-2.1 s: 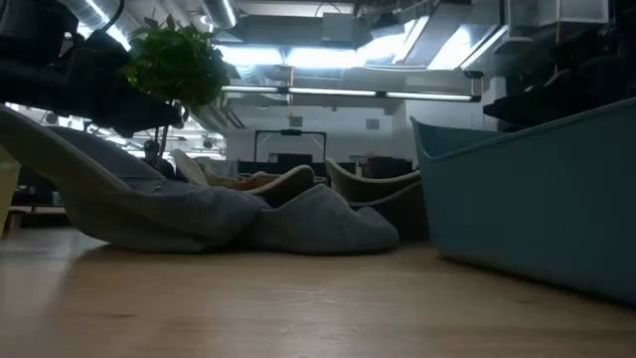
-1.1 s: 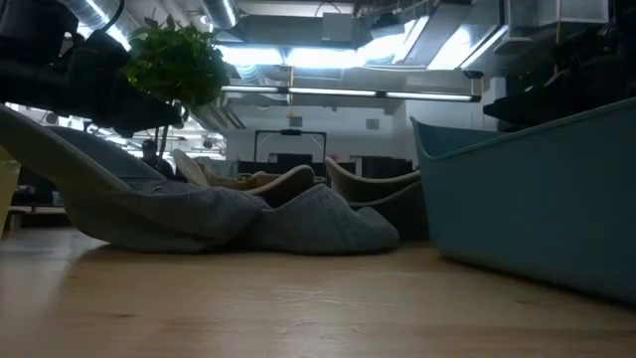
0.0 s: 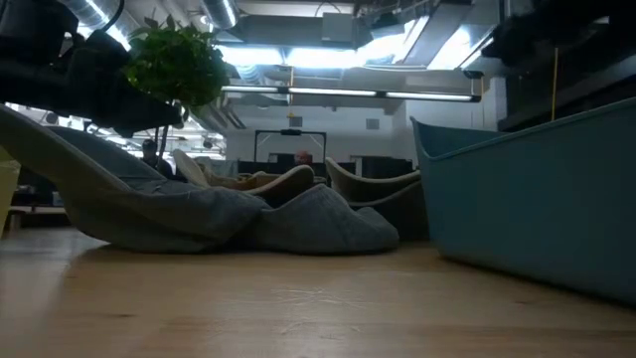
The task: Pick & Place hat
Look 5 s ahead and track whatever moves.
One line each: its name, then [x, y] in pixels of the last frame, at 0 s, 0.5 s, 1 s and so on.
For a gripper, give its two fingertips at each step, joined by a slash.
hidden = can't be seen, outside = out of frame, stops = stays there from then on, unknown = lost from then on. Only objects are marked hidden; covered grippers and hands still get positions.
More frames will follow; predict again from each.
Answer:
beige baseball cap: [376, 191] [376, 191] [376, 191] [376, 191] [377, 192] [376, 190] [372, 158] [354, 95] [309, 177] stops
robot's right gripper: [497, 43]/[476, 56] [431, 56]/[406, 67] [378, 43]/[353, 77] [330, 154]/[337, 151] [345, 174]/[354, 162] [363, 167]/[363, 166] [363, 112]/[363, 112] outside outside outside outside/[338, 1]

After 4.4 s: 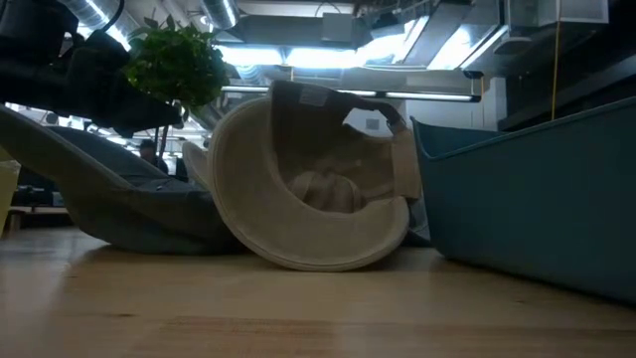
beige baseball cap: [313, 177] [313, 177] [313, 177] [313, 177] [312, 177] [312, 179] [294, 159] [312, 88] [323, 35] [285, 15] [299, 19]
grey denim cap: [125, 189] [125, 189] [125, 189] [125, 189] [125, 189] [125, 189] [115, 189] [107, 189] stops
robot's left gripper: [184, 124]/[181, 118] [184, 124]/[181, 118] [184, 124]/[181, 118] [184, 124]/[181, 118] [184, 124]/[181, 118] [184, 124]/[181, 118] [184, 124]/[181, 118] [184, 124]/[181, 118] [185, 121]/[182, 113] [185, 120]/[183, 112] [174, 51]/[162, 38]
robot's right gripper: outside outside [346, 79]/[344, 81] [308, 83]/[304, 86] [278, 117]/[245, 93] [272, 146]/[233, 119] [256, 115]/[253, 112] outside outside outside outside

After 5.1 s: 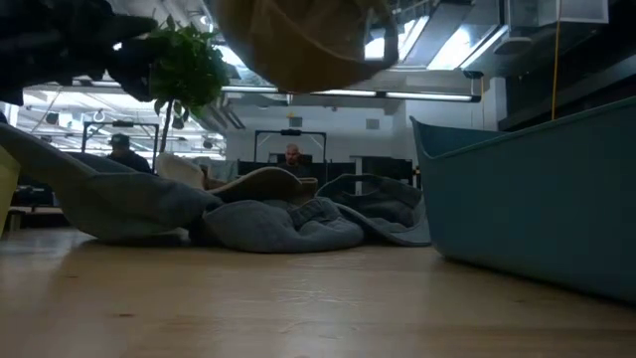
beige baseball cap: [303, 20] [275, 8] [245, 7] [237, 6] [230, 3] [235, 4] [231, 31] [233, 66] [232, 55] [248, 34] [253, 56]
robot's left gripper: [174, 44]/[159, 28] [190, 56]/[162, 9] [195, 27]/outside [218, 12]/outside outside outside outside [233, 17]/[231, 11] outside outside outside

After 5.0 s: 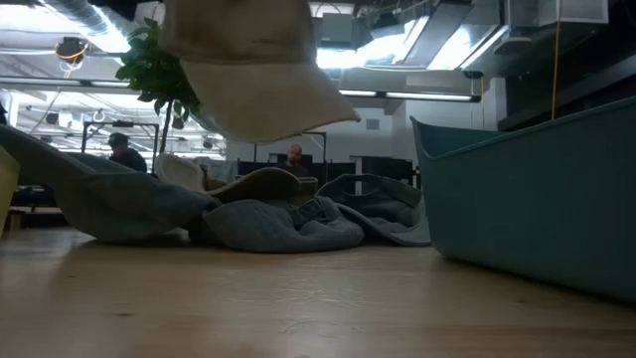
beige baseball cap: [251, 57] [268, 46] [273, 17] [254, 16] [276, 15] [333, 17] [441, 4] [477, 0] hidden [537, 0] [537, 57]
robot's left gripper: outside outside outside outside outside outside outside outside [225, 4]/outside stops
robot's right gripper: outside outside outside outside outside outside outside outside outside outside [539, 38]/[542, 40]

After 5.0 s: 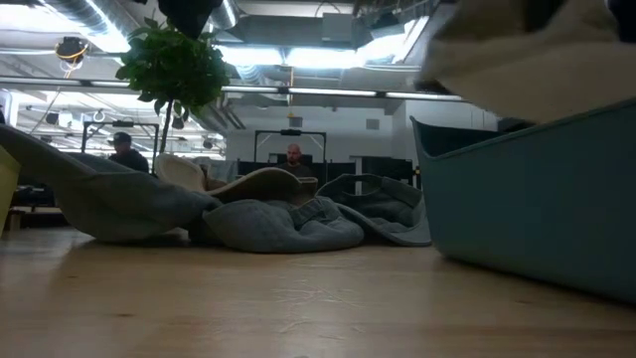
beige baseball cap: [537, 57] [542, 109] [545, 127] [545, 142] [547, 172] [547, 184] stops
robot's left gripper: [222, 5]/outside [221, 6]/outside [221, 6]/outside [222, 6]/outside [235, 14]/outside [244, 66]/[242, 56] [246, 111]/[239, 104] [249, 155]/[242, 151] [259, 170]/[252, 171] [263, 172]/[264, 176] [247, 181]/[249, 193]
robot's right gripper: [539, 38]/[542, 40] [553, 91]/[556, 92] [557, 109]/[562, 111] [555, 100]/[582, 110] outside/[466, 9] [456, 54]/[447, 45] [434, 100]/[426, 85] [425, 95]/[423, 86] [412, 83]/[413, 78] [407, 76]/[409, 75] [403, 72]/[406, 71]

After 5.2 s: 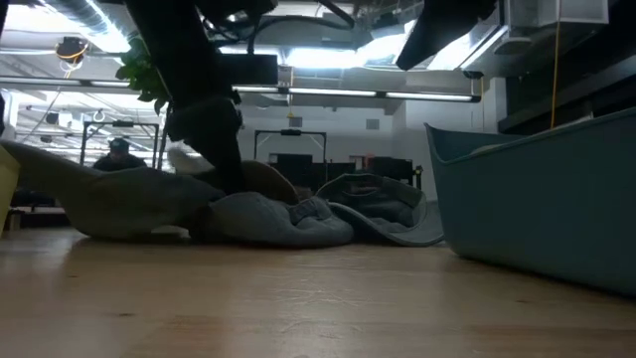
beige baseball cap: [238, 185] [264, 144] [289, 103] [295, 70] [296, 40] [314, 17] [343, 0] [350, 0] [354, 0] [346, 1] [332, 1]
robot's left gripper: [242, 178]/[243, 181] [253, 85]/[253, 85] [228, 3]/[228, 3] outside outside outside outside outside outside outside outside
robot's right gripper: [398, 68]/[402, 68] [397, 67]/[402, 67] [397, 67]/[401, 67] [396, 66]/[401, 66] [396, 66]/[397, 63] [426, 37]/[426, 48] outside/[409, 0] outside outside outside outside

